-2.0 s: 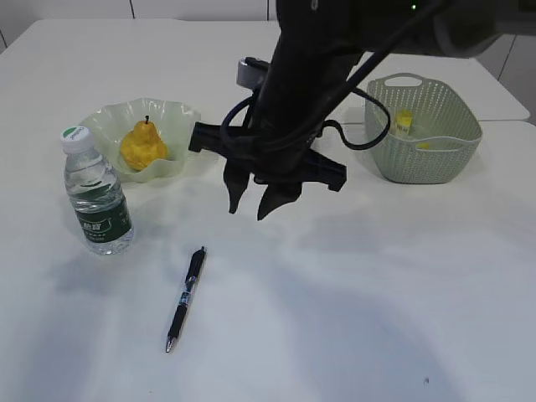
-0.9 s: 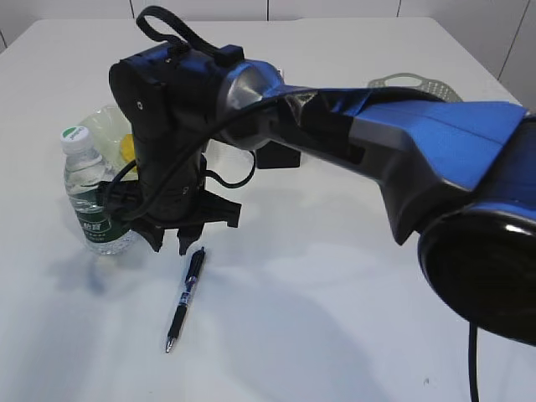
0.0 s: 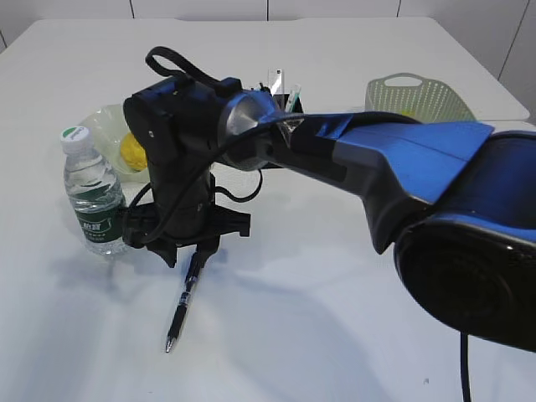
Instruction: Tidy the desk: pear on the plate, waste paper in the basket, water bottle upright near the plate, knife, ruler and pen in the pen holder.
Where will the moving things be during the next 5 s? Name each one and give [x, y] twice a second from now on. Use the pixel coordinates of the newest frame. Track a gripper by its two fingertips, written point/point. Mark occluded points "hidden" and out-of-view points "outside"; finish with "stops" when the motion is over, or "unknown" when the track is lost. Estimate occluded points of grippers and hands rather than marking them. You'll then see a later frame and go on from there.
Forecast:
black pen: [186, 299] [186, 299] [186, 299] [190, 300] [199, 273] [289, 249] [300, 211] [307, 172] [311, 133] [295, 98] [280, 63]
robot's right gripper: [173, 262]/[200, 262] [175, 272]/[201, 272] [181, 276]/[205, 276] [189, 276]/[198, 275] [190, 246]/[199, 245] [279, 223]/[288, 221] [382, 248]/[392, 245] [338, 189]/[346, 188] [301, 113]/[308, 111] [291, 63]/[298, 62] [271, 37]/[278, 35]

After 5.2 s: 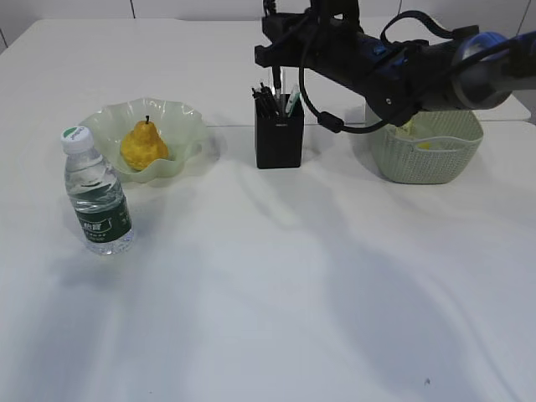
black pen: [274, 49] [282, 82] [276, 115] [272, 123] stops
robot's right gripper: [272, 24]/[279, 22] [284, 57]/[290, 55] [277, 79]/[295, 75] [275, 66]/[295, 59] [274, 63]/[293, 53] [274, 64]/[293, 54] [277, 66]/[296, 56] [297, 80]/[316, 70] [329, 74]/[349, 63] [370, 63]/[393, 51] [403, 94]/[427, 81]

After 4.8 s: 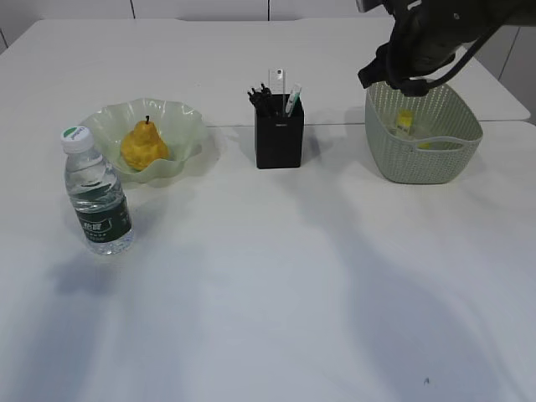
robot's right gripper: [391, 79]/[415, 67] [413, 115]/[431, 106] [436, 123]/[456, 115] [467, 137]/[494, 129] outside outside outside stops

